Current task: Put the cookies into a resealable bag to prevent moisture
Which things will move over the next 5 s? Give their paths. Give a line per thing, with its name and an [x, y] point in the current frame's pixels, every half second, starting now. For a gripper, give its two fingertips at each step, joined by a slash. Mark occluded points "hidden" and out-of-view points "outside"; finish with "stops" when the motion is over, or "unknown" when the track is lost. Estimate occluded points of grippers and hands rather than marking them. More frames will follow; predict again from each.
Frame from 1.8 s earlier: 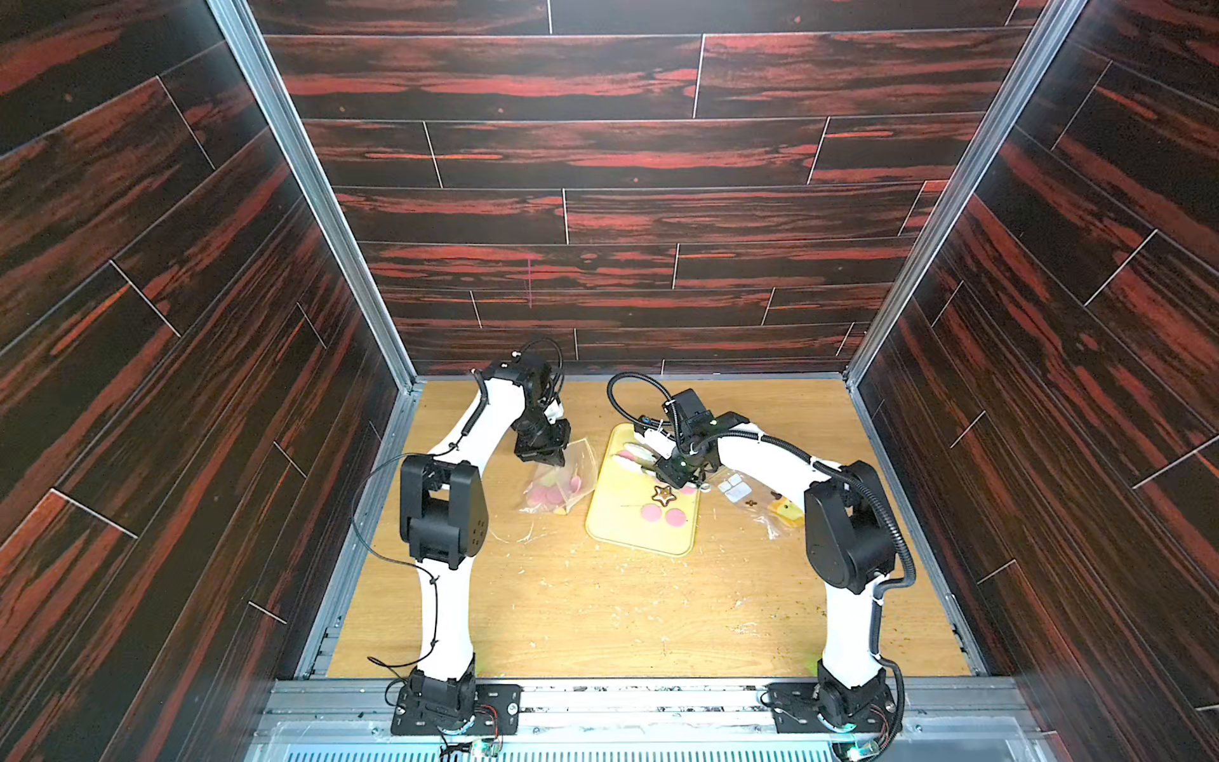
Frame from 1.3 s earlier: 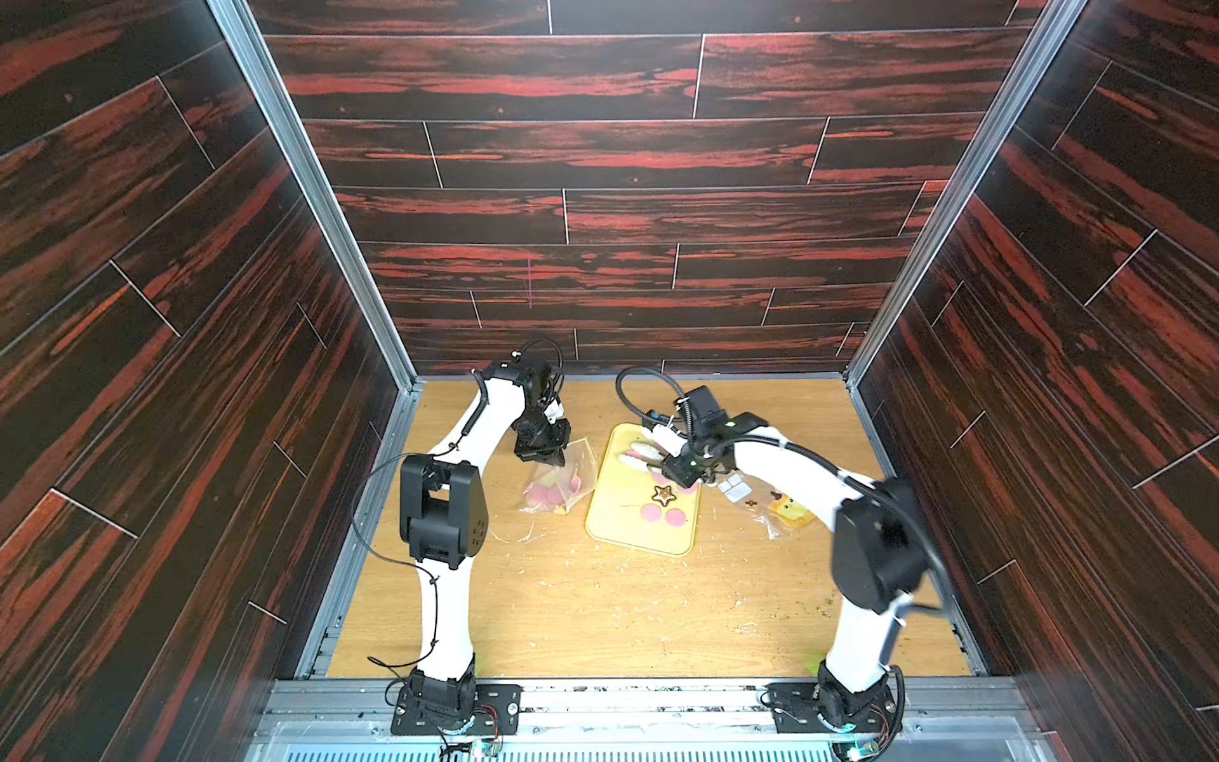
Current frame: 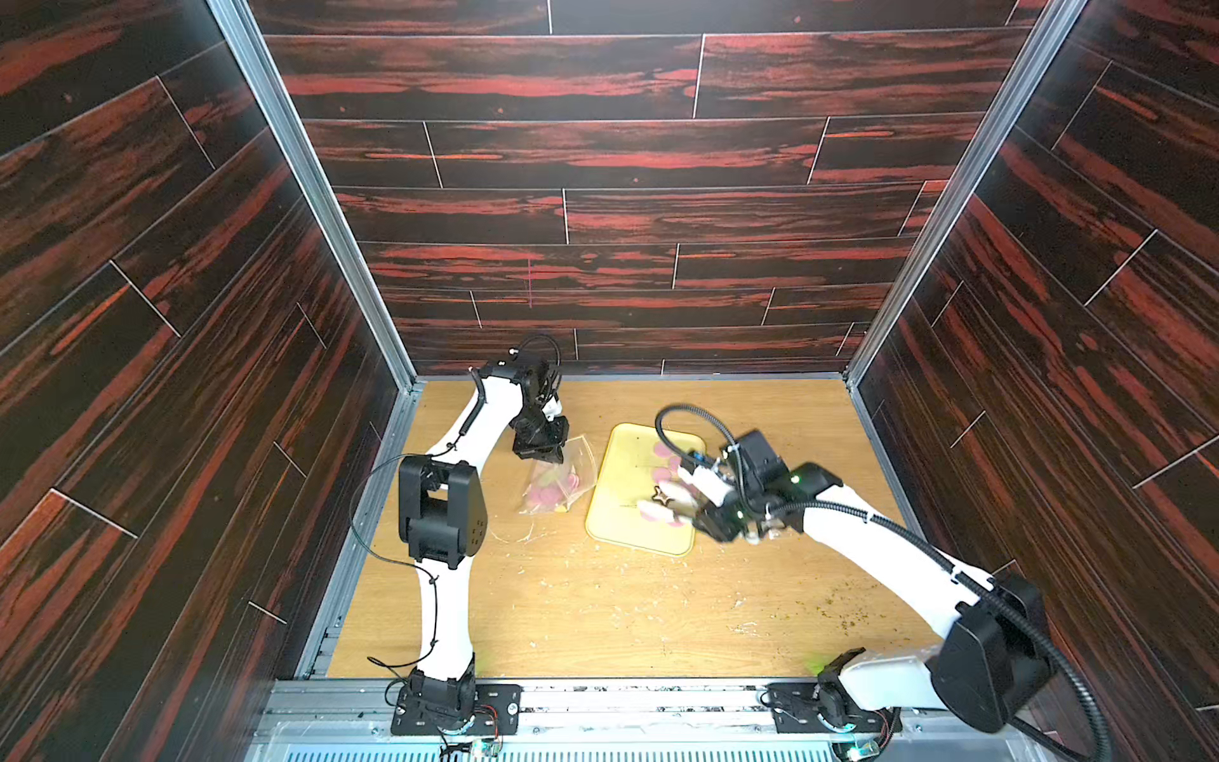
clear resealable bag with yellow print: [558, 482] [558, 482] [558, 482] [558, 482] [558, 482] [553, 483] [545, 484] [541, 506] [543, 527] [548, 537] [546, 546]
metal tongs with white tips: [691, 516] [693, 523] [691, 530] [688, 524] [647, 483] [641, 484] [664, 519] [661, 527] stops
round pink cookie: [566, 486] [566, 486] [566, 486] [566, 486] [566, 486] [561, 486] [554, 487] [546, 509] [545, 531] [550, 540] [548, 547]
round pink cookie: [649, 512] [648, 512] [645, 512] [644, 503] [601, 463] [571, 457] [559, 478] [550, 505] [549, 527] [553, 536] [552, 544]
robot's left gripper: [561, 462]/[561, 462] [561, 463]/[561, 463] [561, 464]/[561, 464] [561, 464]/[561, 464] [561, 464]/[561, 464] [561, 464]/[561, 464] [548, 463]/[548, 463] [534, 484]/[534, 484] [540, 508]/[540, 508] [552, 520]/[552, 520] [555, 523]/[555, 523]
robot's right gripper: [697, 521]/[714, 504] [696, 538]/[711, 523] [686, 539]/[698, 523] [685, 531]/[696, 516] [653, 470]/[665, 456] [631, 478]/[646, 459] [675, 533]/[690, 515] [652, 535]/[673, 512] [646, 531]/[668, 506] [595, 521]/[610, 486] [572, 524]/[582, 488]

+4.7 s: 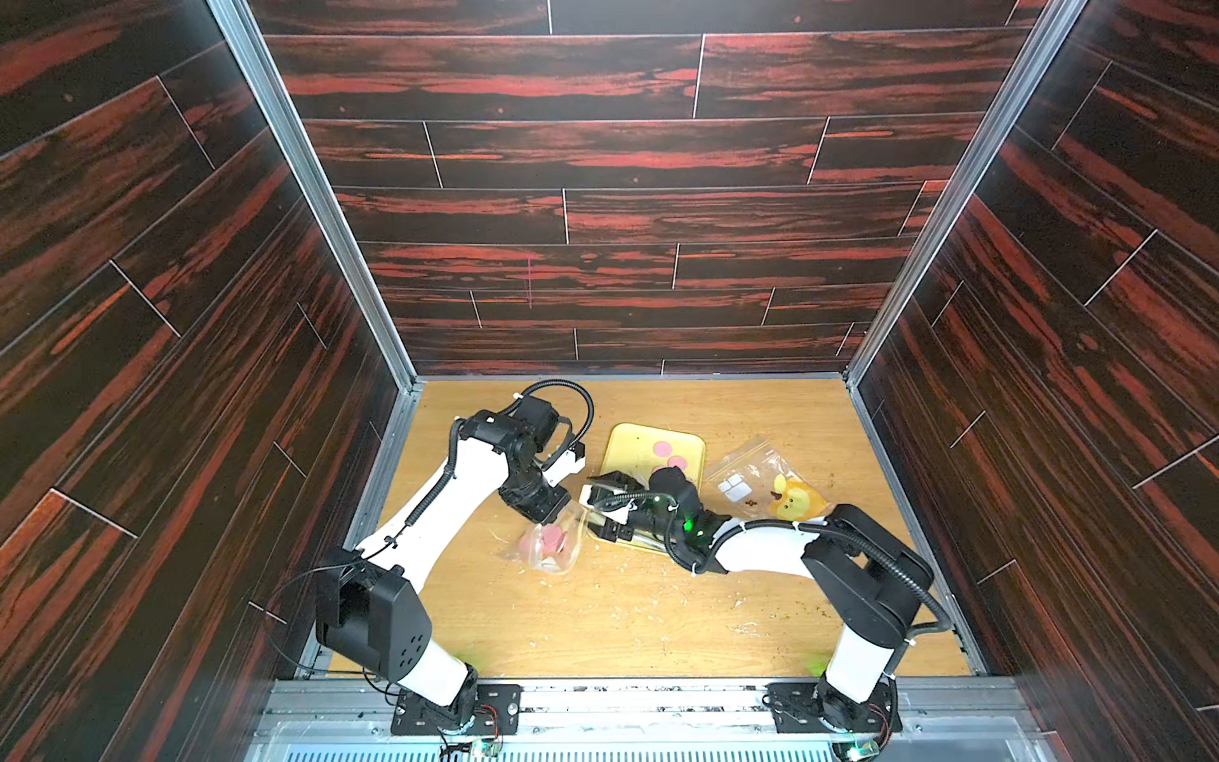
clear resealable bag with yellow print: [549, 541] [545, 549] [543, 548] [556, 552] [590, 564] [617, 573] [625, 568] stops
round pink cookie: [551, 543] [547, 551] [542, 552] [559, 560] [609, 577] [606, 594] [611, 589] stops
round pink cookie: [554, 539] [551, 547] [546, 549] [564, 556] [615, 573] [609, 591] [617, 585] stops
robot's left gripper: [553, 520]/[553, 520] [553, 528]/[553, 528] [550, 528]/[550, 528] [554, 522]/[556, 523] [582, 521]/[593, 528] [567, 522]/[588, 535] [577, 539]/[597, 545] [602, 521]/[614, 522] [608, 525]/[618, 525] [608, 525]/[608, 525] [601, 528]/[601, 528]
robot's right gripper: [578, 514]/[591, 477] [570, 526]/[577, 497] [571, 518]/[571, 517] [579, 519]/[579, 518] [621, 536]/[621, 536] [655, 548]/[655, 548] [664, 545]/[664, 545] [671, 538]/[671, 538] stops

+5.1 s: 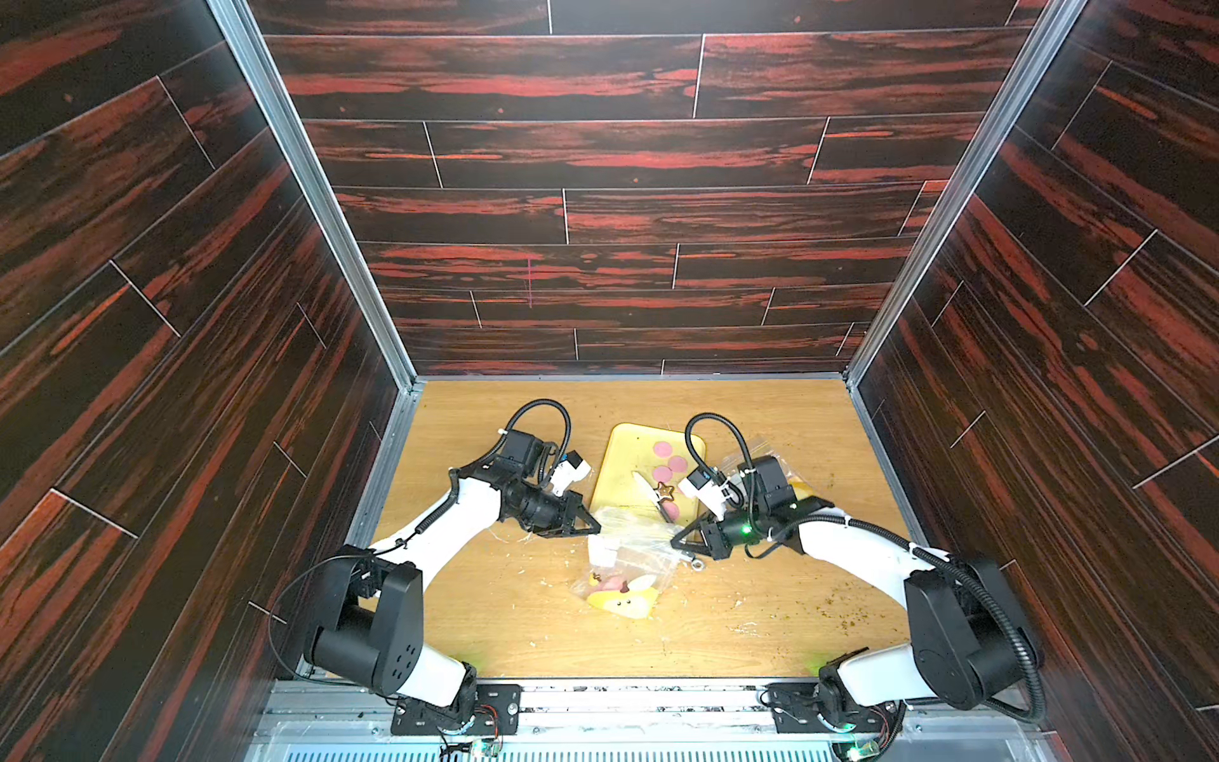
robot's left gripper: [599, 530]/[599, 530] [595, 529]/[595, 529] [581, 514]/[596, 515] [615, 469]/[628, 486] [643, 509]/[652, 527] [648, 524]/[655, 541] [648, 531]/[651, 538] [653, 532]/[653, 532] [651, 531]/[654, 538] [643, 536]/[643, 536] [636, 534]/[636, 534]

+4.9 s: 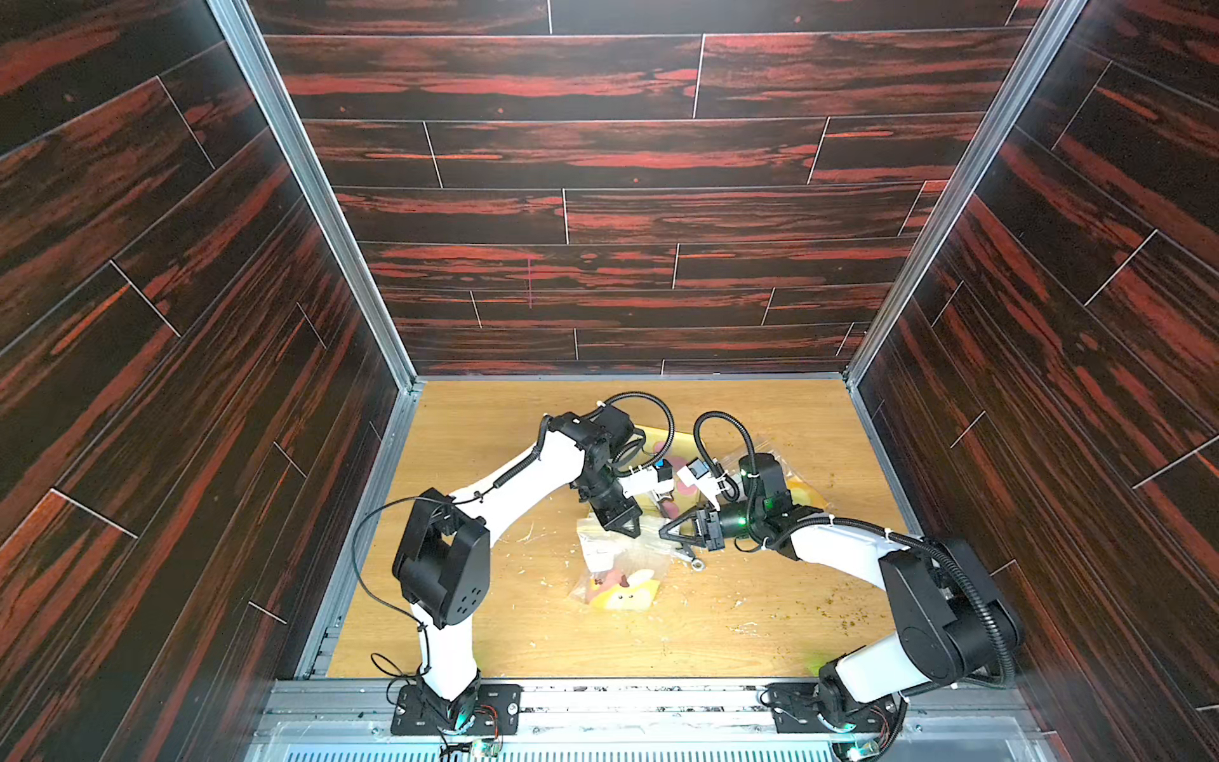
clear resealable bag with yellow print: [623, 562] [624, 561] [626, 559] [627, 558] [627, 558] [627, 554] [627, 554] [621, 550] [605, 542] [558, 513] [513, 473]
round pink cookie: [611, 579] [611, 576] [613, 574] [613, 573] [613, 573] [611, 568] [611, 568] [607, 566] [593, 559] [548, 532] [503, 496]
round pink cookie: [615, 577] [615, 574] [616, 572] [617, 571] [617, 571] [617, 566] [617, 566] [612, 563] [597, 554] [553, 524] [506, 484]
robot's left gripper: [636, 534]/[636, 534] [627, 529]/[627, 529] [615, 526]/[615, 526] [602, 527]/[604, 530] [596, 527]/[596, 527] [596, 526]/[596, 526] [595, 525]/[595, 525] [592, 523]/[592, 523] [579, 520]/[579, 520] [523, 487]/[523, 487] [473, 449]/[477, 449]
robot's right gripper: [659, 535]/[659, 535] [660, 533]/[660, 533] [661, 534]/[661, 533] [662, 534]/[662, 534] [662, 535]/[663, 532] [637, 522]/[639, 512] [642, 529]/[642, 529] [652, 526]/[652, 526] [655, 522]/[655, 522] [661, 516]/[671, 503] [700, 493]/[735, 482]

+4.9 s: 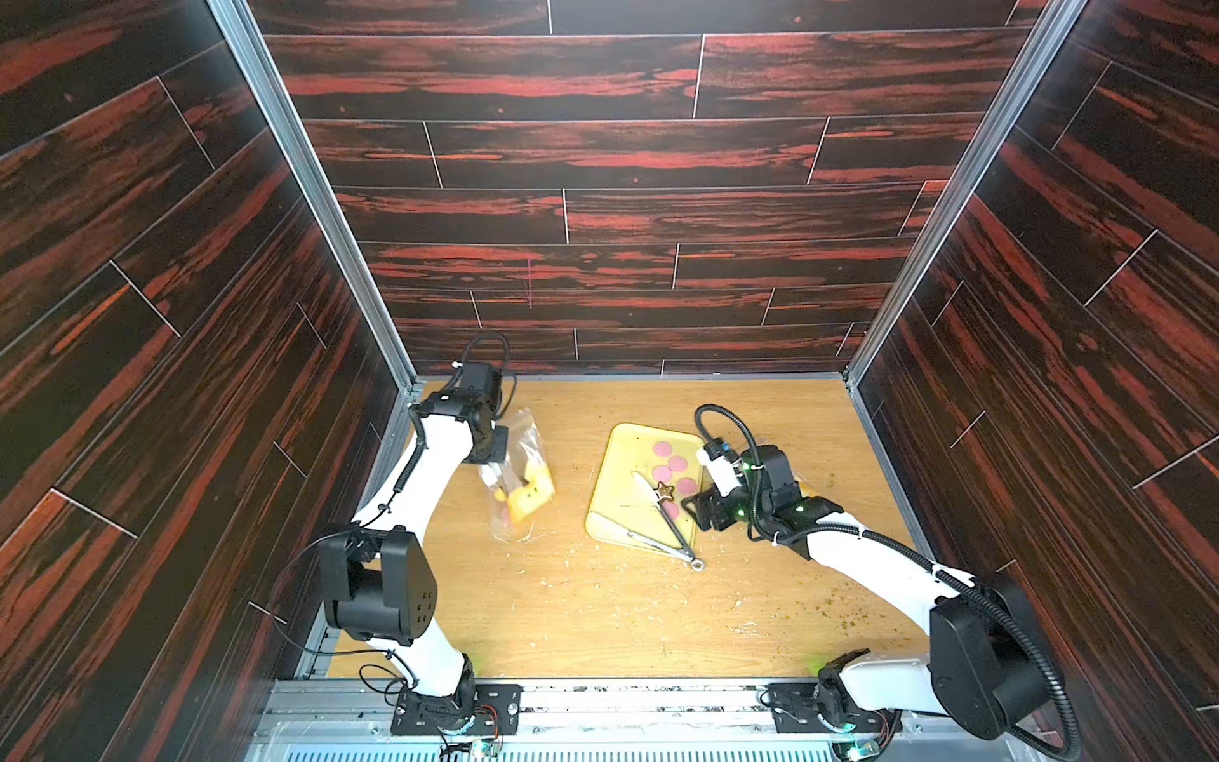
clear resealable bag with yellow print: [769, 490] [769, 490] [769, 490] [771, 496] [778, 500] [736, 474] [659, 461] [651, 456] [640, 448] [628, 448] [619, 449]
robot's left gripper: [481, 454]/[481, 454] [453, 446]/[486, 447] [444, 437]/[497, 432] [524, 459]/[568, 455] [531, 460]/[574, 457] [576, 455]/[615, 451] [620, 458]/[649, 454] [642, 458]/[651, 457] [623, 448]/[623, 448] [612, 451]/[612, 451] [614, 454]/[614, 454]
robot's right gripper: [685, 500]/[715, 484] [731, 459]/[774, 463] [740, 434]/[780, 449] [740, 450]/[771, 462] [758, 461]/[758, 461] [725, 432]/[725, 432] [664, 439]/[664, 439] [656, 434]/[656, 434] [656, 442]/[659, 441] [630, 449]/[645, 443] [609, 462]/[623, 452]

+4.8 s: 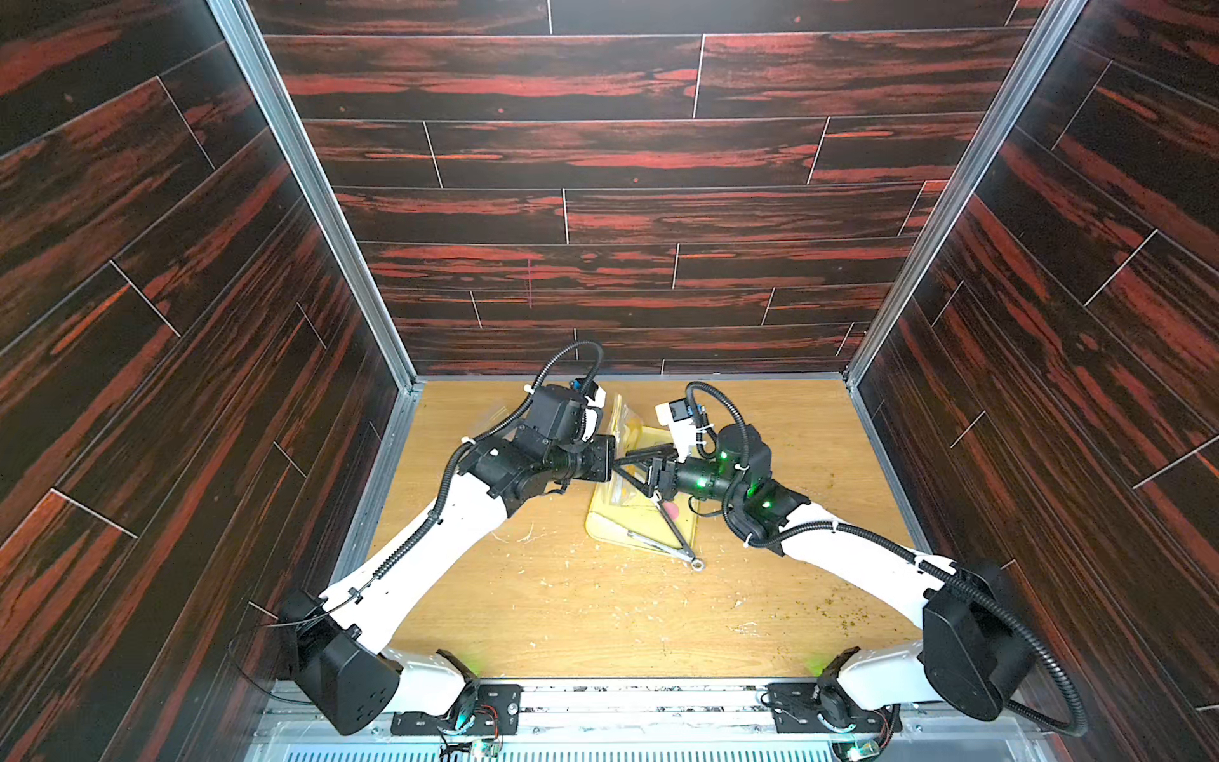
clear resealable bag with yellow print: [621, 448] [616, 452] [614, 454] [614, 451] [596, 460] [577, 486] [577, 512] [575, 507] [578, 504] [587, 495] [589, 493]
robot's left gripper: [615, 453]/[615, 453] [613, 458]/[613, 458] [603, 459]/[603, 459] [596, 451]/[596, 451] [560, 459]/[560, 459] [551, 490]/[551, 490] [568, 501]/[568, 501] [555, 499]/[555, 499] [556, 502]/[556, 502] [568, 491]/[568, 491] [568, 491]/[568, 491]
robot's right gripper: [616, 462]/[629, 453] [602, 456]/[613, 449] [606, 455]/[613, 452] [620, 460]/[620, 460] [617, 453]/[617, 453] [578, 480]/[578, 480] [575, 499]/[588, 495] [593, 487]/[601, 486] [584, 508]/[606, 497] [633, 519]/[663, 493] [658, 549]/[687, 518]

